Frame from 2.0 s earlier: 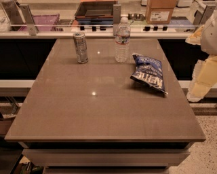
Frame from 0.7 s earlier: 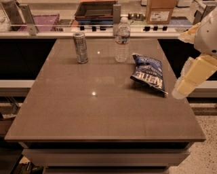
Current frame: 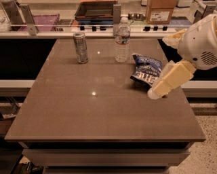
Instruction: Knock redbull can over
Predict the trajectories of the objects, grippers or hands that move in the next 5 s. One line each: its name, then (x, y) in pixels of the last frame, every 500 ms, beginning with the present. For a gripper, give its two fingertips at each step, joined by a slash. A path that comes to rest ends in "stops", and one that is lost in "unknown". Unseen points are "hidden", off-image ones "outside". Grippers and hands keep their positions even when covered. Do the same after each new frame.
robot gripper with yellow fingers: (151, 95)/(163, 40) (128, 90)/(151, 38) (115, 82)/(144, 39) (107, 75)/(138, 38) (102, 71)/(133, 36) (96, 66)/(128, 34) (87, 57)/(120, 26) (79, 52)/(113, 23) (73, 49)/(106, 22) (67, 48)/(100, 24) (61, 50)/(93, 27)

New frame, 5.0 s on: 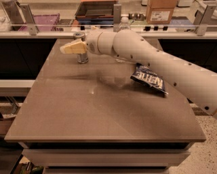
silver redbull can: (81, 48) (80, 48) (80, 48) (76, 49) (72, 50) (71, 50) (73, 47) (81, 43) (86, 45) (90, 49) (90, 52)
robot gripper with yellow fingers: (61, 50)/(93, 27) (61, 51)/(89, 31) (60, 52)/(86, 35) (62, 50)/(80, 38) (64, 48)/(74, 41) (64, 47)/(73, 40) (65, 44)/(74, 36) (72, 40)/(80, 33) (76, 41)/(84, 34) (79, 45)/(87, 38) (80, 48)/(87, 41)

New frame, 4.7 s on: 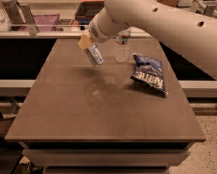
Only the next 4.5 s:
silver redbull can: (91, 51) (90, 53) (89, 55) (87, 57) (86, 57) (86, 57) (84, 57) (82, 57) stops
robot gripper with yellow fingers: (80, 46)/(88, 39) (79, 49)/(87, 42) (78, 52)/(86, 46) (77, 55)/(84, 48) (76, 57)/(83, 50) (76, 58)/(83, 51) (74, 59)/(81, 51) (72, 60)/(78, 52) stops

